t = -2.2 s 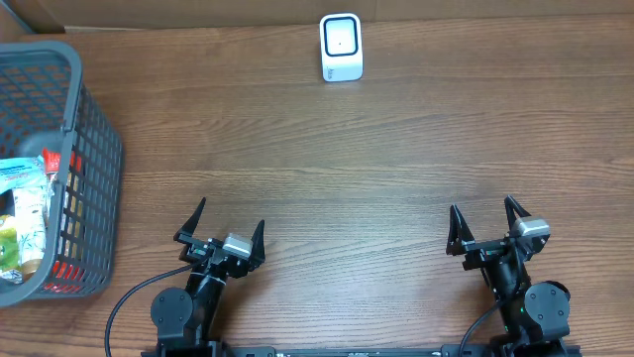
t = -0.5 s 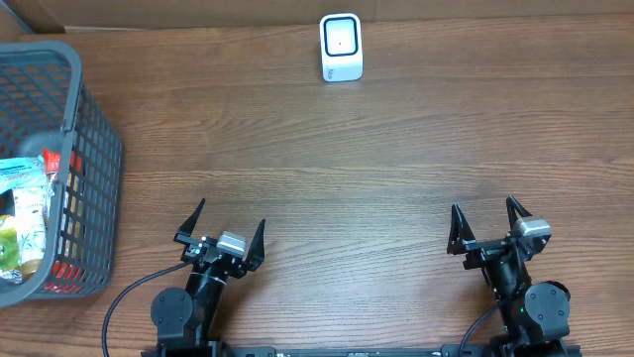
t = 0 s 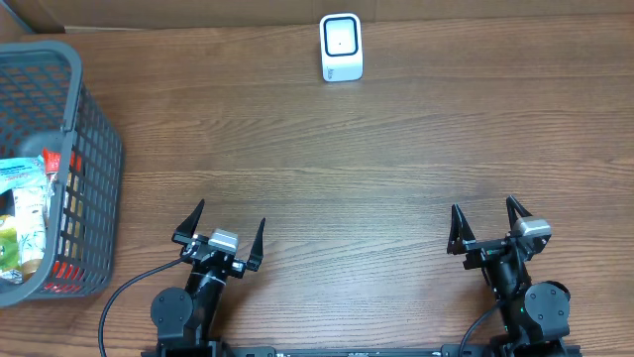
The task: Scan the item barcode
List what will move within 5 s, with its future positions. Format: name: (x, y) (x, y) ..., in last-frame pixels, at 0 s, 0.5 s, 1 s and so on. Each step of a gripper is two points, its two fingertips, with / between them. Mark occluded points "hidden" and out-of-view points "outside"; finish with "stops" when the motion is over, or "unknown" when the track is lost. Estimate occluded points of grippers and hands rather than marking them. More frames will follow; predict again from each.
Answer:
left gripper: (203, 199)/(265, 218) (203, 199)/(265, 217) (203, 200)/(264, 216) (202, 200)/(263, 215) (200, 195)/(263, 212) (198, 191)/(263, 210) (193, 129)/(230, 159) (188, 67)/(198, 107) (115, 108)/(128, 140) (42, 149)/(59, 172) (31, 169)/(53, 182)
right gripper: (455, 204)/(510, 195) (453, 205)/(508, 195) (449, 207)/(503, 196) (448, 208)/(502, 196) (454, 208)/(511, 194) (460, 207)/(519, 192) (453, 212)/(475, 180) (446, 216)/(431, 168) (441, 212)/(426, 168) (436, 207)/(420, 169) (435, 208)/(419, 172)

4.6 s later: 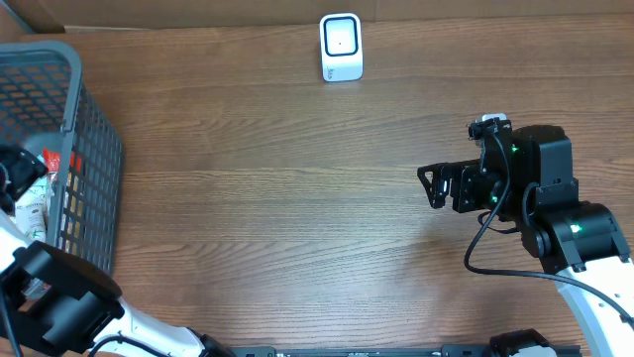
orange-ended spaghetti packet: (61, 220) (60, 220) (59, 220) (48, 190) (53, 111) (108, 73) (180, 111) (251, 150) (294, 173) stops
white tube with gold cap: (31, 230) (31, 230) (31, 230) hidden hidden hidden hidden hidden (52, 223) stops
teal wipes packet: (19, 174) hidden hidden hidden hidden hidden hidden hidden (63, 154) stops
grey plastic basket: (48, 171) (48, 171) (48, 171) (48, 169) (53, 167) (60, 167) stops
green and yellow pouch: hidden hidden (10, 248) (16, 247) (22, 245) (31, 245) stops
left gripper: (28, 157)/(45, 178) (32, 173)/(55, 182) (36, 188)/(65, 186) (26, 168)/(52, 159) (30, 103)/(61, 92) (85, 75)/(125, 65) (155, 109)/(200, 98) (224, 143)/(274, 131) (217, 145)/(266, 143) (96, 98)/(134, 123) (31, 121)/(62, 149)

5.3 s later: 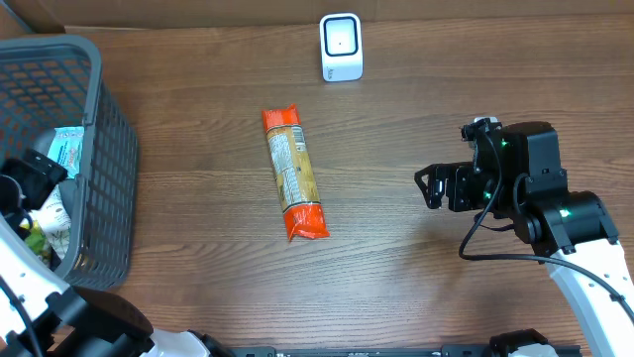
white tube with gold cap: (52, 223) (52, 223) hidden hidden (37, 126) (101, 53) (199, 71) (242, 120) (280, 160) (294, 168) (308, 176)
left gripper: (32, 157)/(63, 178) (42, 203)/(71, 190) (39, 213)/(66, 203) (33, 210)/(57, 201) (27, 134)/(54, 121) (88, 67)/(121, 58) (182, 86)/(215, 84) (226, 133)/(257, 131) (264, 172)/(294, 170) (277, 178)/(310, 177) (289, 185)/(325, 184)

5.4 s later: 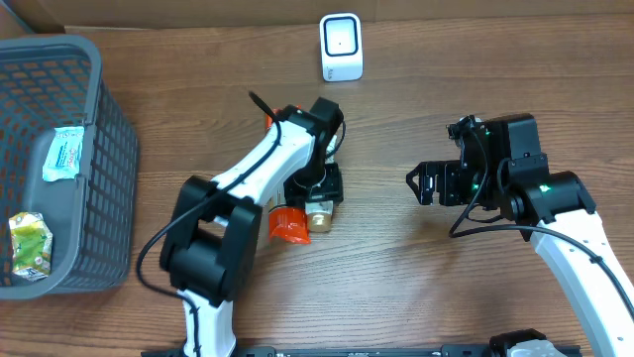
left gripper: (299, 190)/(338, 189) (257, 95)/(273, 133) (129, 50)/(148, 98) (96, 55)/(117, 97) (91, 69)/(113, 105) (69, 79)/(92, 112) (47, 89)/(72, 119) (46, 108)/(70, 131) (49, 124)/(72, 134) (51, 141)/(75, 136) (52, 145)/(76, 138)

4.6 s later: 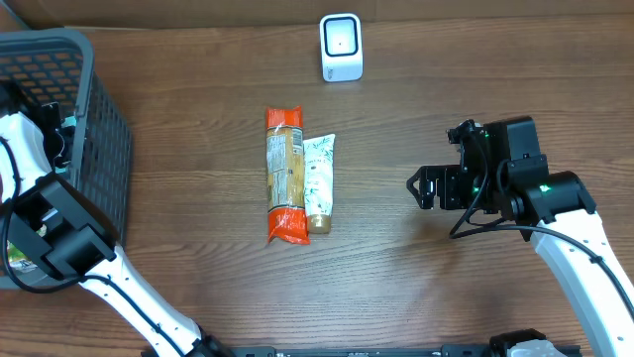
teal wipes packet: (63, 146) (64, 149) (67, 153) (73, 161) (73, 160) (76, 157) (71, 145) (26, 97) (111, 53) (225, 73) (326, 117)
left gripper: (52, 144)/(75, 137) (53, 145)/(76, 138) (51, 149)/(76, 140) (44, 157)/(71, 142) (53, 151)/(77, 139) (58, 151)/(78, 140) (57, 147)/(76, 139) (20, 109)/(40, 101) (111, 74)/(128, 61) (223, 89)/(238, 75) (320, 125)/(334, 111)

